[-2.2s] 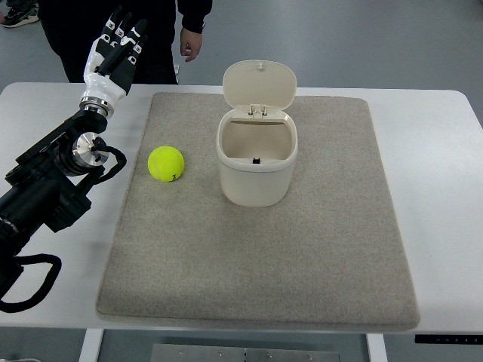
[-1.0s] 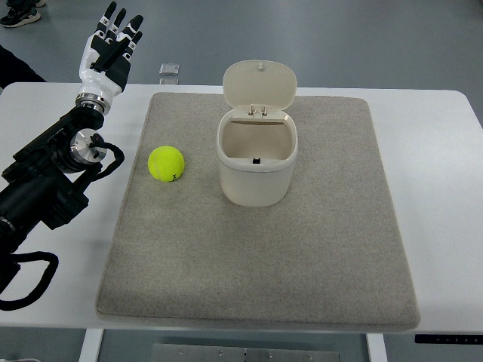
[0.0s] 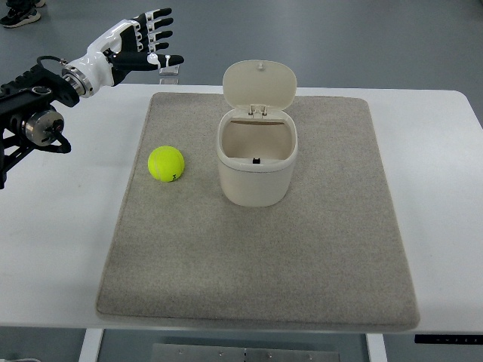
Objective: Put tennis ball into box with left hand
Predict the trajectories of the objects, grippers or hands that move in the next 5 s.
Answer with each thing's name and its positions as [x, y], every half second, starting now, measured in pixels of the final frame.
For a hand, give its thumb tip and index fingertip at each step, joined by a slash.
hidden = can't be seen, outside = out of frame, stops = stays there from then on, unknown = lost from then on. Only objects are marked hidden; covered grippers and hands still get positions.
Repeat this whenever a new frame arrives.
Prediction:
left robot hand: [183, 60]/[171, 11] [177, 95]/[176, 45] [172, 130]/[181, 80] [149, 134]/[169, 83] [149, 149]/[177, 100] [148, 166]/[181, 119] [145, 180]/[182, 136] [149, 183]/[186, 140] [153, 185]/[189, 143] [152, 185]/[187, 143] [157, 184]/[191, 147]

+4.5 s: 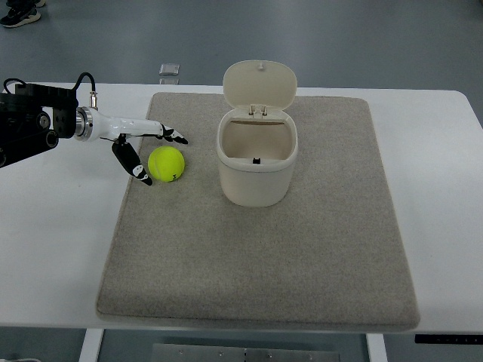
yellow tennis ball: [166, 164] [167, 163] [168, 162] [169, 161] [168, 151] [167, 140] [133, 98] [126, 91] [143, 91] [184, 112] [209, 118]
left robot hand: [152, 185]/[187, 143] [157, 184]/[190, 147] [162, 183]/[194, 150] [168, 182]/[197, 154] [171, 170]/[193, 145] [174, 157]/[189, 136] [142, 112]/[158, 89] [133, 107]/[155, 80] [148, 108]/[174, 80] [187, 129]/[215, 101] [213, 134]/[238, 106]

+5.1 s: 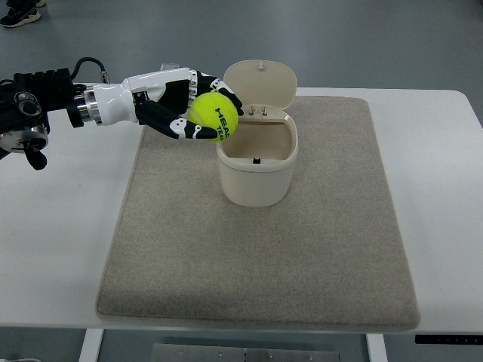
yellow tennis ball: [213, 118] [222, 111] [232, 105] [244, 124] [257, 147] [265, 165] [254, 161] [248, 159] stops
left robot hand: [217, 134]/[241, 106] [227, 127]/[250, 99] [238, 120]/[258, 91] [243, 121]/[264, 84] [246, 123]/[269, 78] [244, 118]/[266, 68] [224, 85]/[237, 47] [198, 53]/[196, 28] [172, 35]/[162, 12] [160, 29]/[149, 17] [158, 27]/[147, 23]

